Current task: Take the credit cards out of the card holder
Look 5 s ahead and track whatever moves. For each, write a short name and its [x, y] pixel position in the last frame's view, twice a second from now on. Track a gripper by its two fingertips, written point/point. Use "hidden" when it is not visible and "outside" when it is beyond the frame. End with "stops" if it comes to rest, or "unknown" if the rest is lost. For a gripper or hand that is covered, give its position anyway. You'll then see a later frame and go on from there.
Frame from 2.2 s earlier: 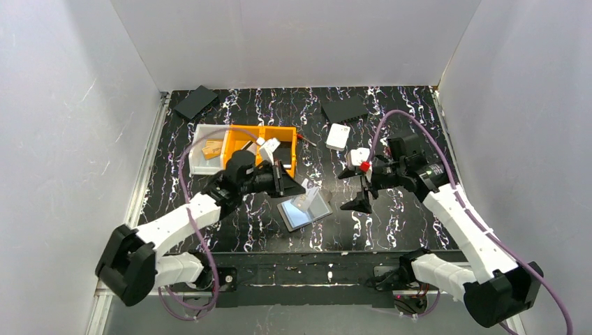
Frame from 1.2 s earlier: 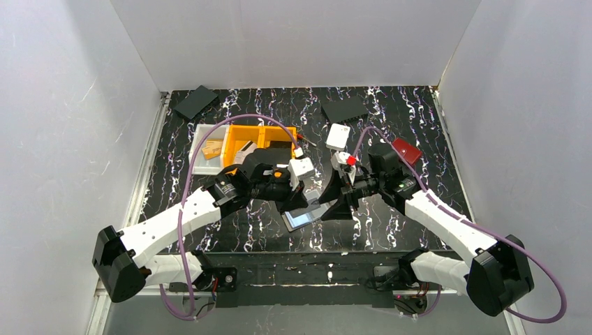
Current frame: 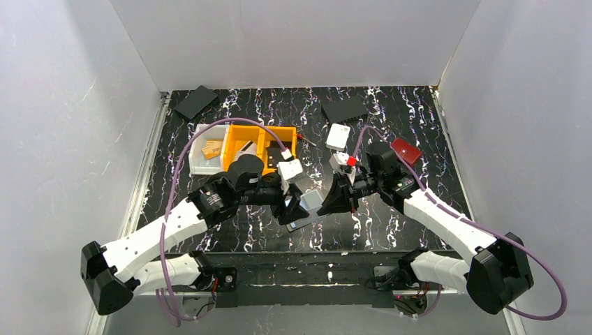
silver credit card: [311, 200] [312, 200] [312, 200] hidden hidden hidden hidden [244, 157] stops
robot's left gripper: [304, 195]/[309, 213] [310, 214]/[310, 214] [307, 208]/[308, 214] [312, 210]/[312, 212] [308, 212]/[308, 212] [265, 182]/[265, 182] [248, 149]/[248, 149] [247, 148]/[247, 148] [242, 146]/[242, 146] [245, 156]/[245, 156] [248, 163]/[248, 163]
robot's right gripper: [317, 212]/[317, 212] [317, 209]/[317, 209] [317, 210]/[317, 210] [317, 210]/[317, 210] [320, 218]/[315, 203] [338, 202]/[338, 179] [344, 202]/[346, 179] [345, 201]/[347, 179] stops

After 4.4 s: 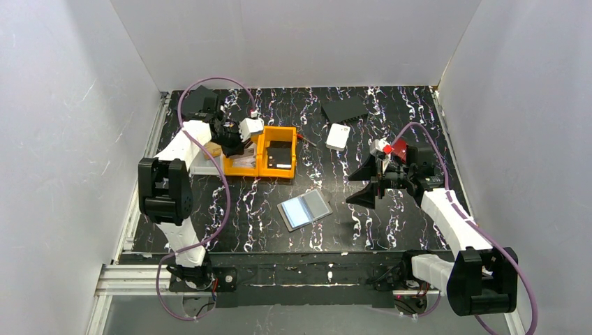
robot's left gripper: [244, 152]/[244, 152] [246, 161]/[246, 161] [248, 161]/[248, 161] [244, 147]/[246, 153] [235, 127]/[245, 136] [237, 158]/[255, 159] [263, 205]/[272, 202] [298, 213]/[303, 212] [302, 214]/[307, 213] stops
robot's right gripper: [346, 199]/[348, 178] [347, 197]/[349, 177] [347, 196]/[350, 176] [348, 196]/[350, 176] [349, 195]/[351, 175] [350, 198]/[355, 177] [339, 202]/[342, 191] [324, 204]/[324, 204] stops

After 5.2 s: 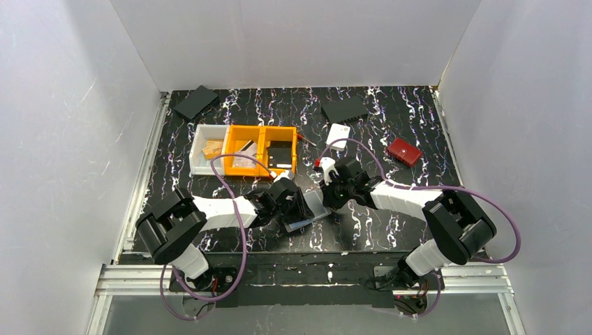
robot's right gripper: [323, 204]/[324, 203] [320, 207]/[323, 204] [319, 208]/[322, 206] [318, 207]/[322, 205] stops

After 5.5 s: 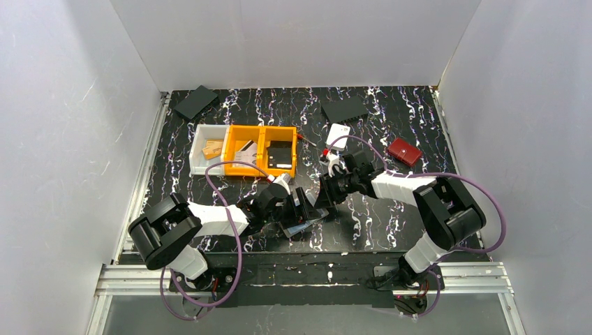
grey card holder with blue sleeves: [302, 217] [302, 217] [302, 217] [302, 217] [301, 219] [299, 222] [298, 222] [296, 220] [294, 219] [292, 218] [289, 217]
robot's left gripper: [306, 221]/[320, 217] [306, 221]/[320, 217] [307, 221]/[320, 217] [309, 221]/[323, 218] [303, 225]/[320, 221] [299, 227]/[316, 222] [299, 228]/[314, 224] [298, 232]/[309, 229] [290, 229]/[299, 223] [282, 223]/[287, 217] [278, 219]/[287, 213]
robot's right gripper: [314, 206]/[319, 203] [314, 208]/[319, 206] [312, 209]/[317, 207] [308, 209]/[311, 208] [302, 217]/[306, 215] [300, 220]/[303, 218] [291, 220]/[294, 218] [289, 220]/[292, 217] [297, 218]/[300, 214] [299, 220]/[303, 217] [301, 219]/[304, 217]

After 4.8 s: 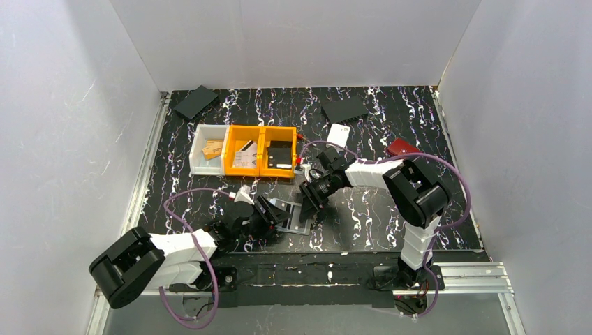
grey card holder with blue sleeves: [290, 217] [288, 217] [287, 217] [286, 216] [290, 210] [295, 204] [296, 202] [289, 205] [283, 207] [277, 210] [276, 210]
robot's left gripper: [281, 222]/[289, 216] [278, 216]/[285, 212] [279, 215]/[280, 214] [280, 215]/[280, 215] [285, 206]/[285, 206] [292, 200]/[292, 200] [295, 197]/[295, 197] [295, 199]/[295, 198] [290, 201]/[290, 201] [279, 205]/[279, 205] [263, 221]/[267, 217]
robot's right gripper: [300, 220]/[303, 217] [301, 219]/[304, 217] [302, 219]/[304, 217] [305, 218]/[307, 215] [305, 211]/[305, 208] [302, 204]/[303, 204] [302, 201]/[303, 202] [304, 199]/[304, 199] [305, 202]/[305, 202] [311, 206]/[311, 206] [312, 207]/[312, 207]

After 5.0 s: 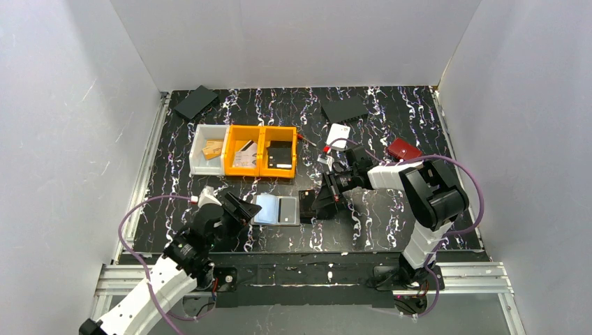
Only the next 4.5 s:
black credit card: [307, 204] [306, 201] [306, 201] [307, 202] [295, 187] [293, 187] [299, 182] [293, 186] [291, 169] [283, 159]
robot's left gripper: [248, 220]/[261, 208] [275, 211]/[287, 207] [297, 205]/[305, 205] [306, 204]/[306, 204] [289, 187]/[289, 187] [294, 192]/[294, 192] [296, 185]/[296, 185] [291, 184]/[291, 184] [260, 177]/[278, 184] [234, 186]/[258, 197]
robot's right gripper: [312, 207]/[312, 207] [312, 206]/[312, 206] [312, 206]/[312, 206] [313, 207]/[313, 207] [318, 198]/[320, 192] [323, 196]/[321, 185] [298, 188]/[297, 179] [293, 180]/[293, 180] [292, 153]/[292, 153] [278, 135]/[278, 135]

